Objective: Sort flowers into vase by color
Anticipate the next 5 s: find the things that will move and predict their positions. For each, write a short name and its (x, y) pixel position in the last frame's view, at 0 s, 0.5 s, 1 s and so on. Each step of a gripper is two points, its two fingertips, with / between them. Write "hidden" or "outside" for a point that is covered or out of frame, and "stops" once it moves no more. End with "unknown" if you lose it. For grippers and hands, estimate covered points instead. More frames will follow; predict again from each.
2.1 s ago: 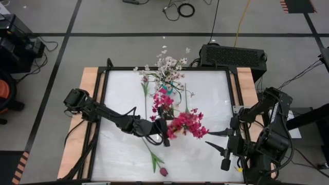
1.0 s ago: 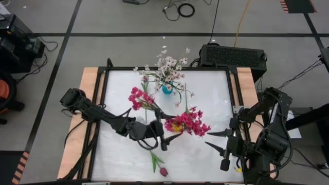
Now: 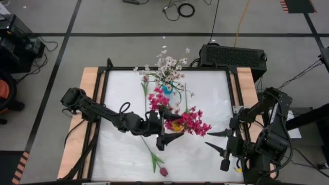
pink flower sprig: (161, 105) (164, 109) (167, 113) (169, 112) (168, 111) (167, 112) (166, 115) (164, 118) (170, 112) (178, 109) (169, 114)
robot's left gripper: (183, 117)/(183, 134) (184, 118)/(183, 135) (185, 129)/(180, 144) (183, 131)/(174, 143) (183, 123)/(175, 135) (182, 127)/(172, 139) (178, 133)/(166, 144) (174, 134)/(160, 144) (173, 122)/(162, 137) (179, 121)/(171, 135) (175, 128)/(164, 142)
robot's right gripper: (205, 141)/(207, 134) (205, 141)/(207, 134) (205, 141)/(207, 134) (204, 140)/(206, 132) (187, 117)/(192, 111) (174, 118)/(177, 112) (174, 111)/(174, 111) (175, 110)/(175, 110) (177, 109)/(177, 109) (178, 112)/(180, 108) (183, 117)/(185, 109)

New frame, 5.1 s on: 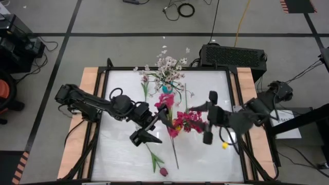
pink flower sprig: (167, 115) (156, 102) (159, 107) (161, 112) (161, 113) (160, 112) (158, 109) (155, 109) (151, 112) (147, 116) (145, 118)
pink flower sprig: (177, 124) (175, 124) (172, 124) (171, 124) (171, 124) (170, 123) (169, 121) (170, 116) (169, 117) stops
robot's left gripper: (174, 128)/(162, 142) (166, 123)/(154, 138) (162, 128)/(150, 144) (163, 131)/(150, 146) (163, 131)/(150, 146) (160, 130)/(147, 146) (155, 129)/(143, 146) (155, 129)/(143, 145) (154, 132)/(141, 148) (151, 145)/(136, 162) (145, 154)/(128, 174)
robot's right gripper: (186, 120)/(188, 111) (180, 153)/(181, 143) (164, 138)/(167, 131) (161, 144)/(164, 136) (155, 152)/(159, 138) (162, 153)/(165, 139) (151, 148)/(154, 135) (148, 139)/(152, 129) (151, 137)/(151, 136) (154, 136)/(154, 136) (160, 134)/(160, 134)

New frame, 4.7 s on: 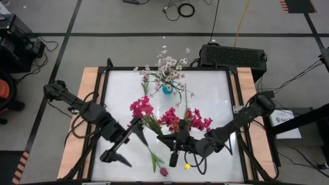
pink flower sprig: (147, 117) (144, 119) (143, 119) (142, 119) (143, 119) (148, 120) (157, 122) (167, 123) (172, 138) (165, 160) (146, 155)
robot's left gripper: (148, 146)/(132, 167) (140, 157)/(123, 177) (142, 164)/(133, 174) (147, 164)/(132, 181) (142, 172)/(129, 184) (135, 180)/outside (139, 176)/(131, 184) (138, 177)/outside (148, 163)/(143, 171) (152, 159)/(148, 168) (160, 143)/(155, 160)
robot's right gripper: (157, 136)/(157, 136) (160, 134)/(160, 134) (159, 131)/(159, 131) (159, 131)/(159, 131) (160, 131)/(160, 131) (165, 131)/(165, 131) (175, 135)/(175, 135) (183, 135)/(183, 135) (192, 139)/(192, 139) (170, 154)/(170, 154) (162, 154)/(162, 154)

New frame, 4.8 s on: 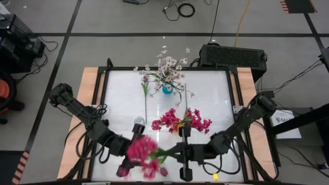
pink flower sprig: (148, 155) (142, 155) (142, 152) (143, 150) (145, 149) (144, 131) (138, 93) (134, 82) (142, 83) (143, 92) (146, 100)
pink flower sprig: (168, 121) (168, 121) (168, 121) (168, 121) (168, 121) (168, 120) (169, 118) (167, 119) (167, 119) (169, 121) (174, 127)
robot's left gripper: (156, 152)/(151, 167) (163, 143)/(158, 160) (166, 142)/(162, 156) (164, 148)/(163, 153) (164, 149)/(163, 153) (162, 137)/(162, 138) (154, 98)/(154, 98) (146, 85)/(146, 86) (154, 92)/(154, 92) (156, 103)/(156, 104) (158, 108)/(158, 109)
robot's right gripper: (163, 153)/(163, 153) (159, 150)/(159, 150) (158, 149)/(158, 149) (159, 147)/(159, 147) (159, 147)/(159, 147) (168, 142)/(171, 136) (185, 150)/(190, 140) stops

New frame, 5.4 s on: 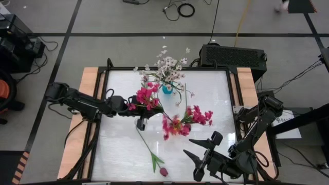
pink flower sprig: (151, 101) (151, 101) (153, 101) (156, 103) (156, 102) (158, 101) (162, 100) (162, 99) (162, 100) (162, 102) (163, 105)
robot's left gripper: (162, 110)/(162, 110) (164, 110)/(164, 111) (163, 112)/(163, 113) (166, 107)/(166, 108) (168, 110)/(168, 110) (170, 111)/(170, 111) (171, 110)/(171, 110) (171, 109)/(171, 110) (171, 109)/(171, 110) (171, 109)/(171, 116) (168, 111)/(167, 125)

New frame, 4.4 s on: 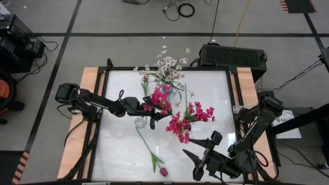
pink flower sprig: (162, 102) (163, 105) (163, 107) stops
robot's left gripper: (171, 108)/(171, 114) (170, 111)/(169, 124) (159, 113)/(159, 126) (150, 118)/(150, 132) (150, 120)/(150, 134) (151, 119)/(151, 134) stops
robot's right gripper: (183, 149)/(188, 139) (183, 149)/(188, 139) (194, 150)/(199, 141) (214, 171)/(217, 161) (213, 140)/(214, 133) (212, 96)/(214, 91) (204, 99)/(206, 95) (197, 105)/(199, 102) (189, 111)/(192, 108) (185, 113)/(188, 110) (186, 113)/(189, 111)

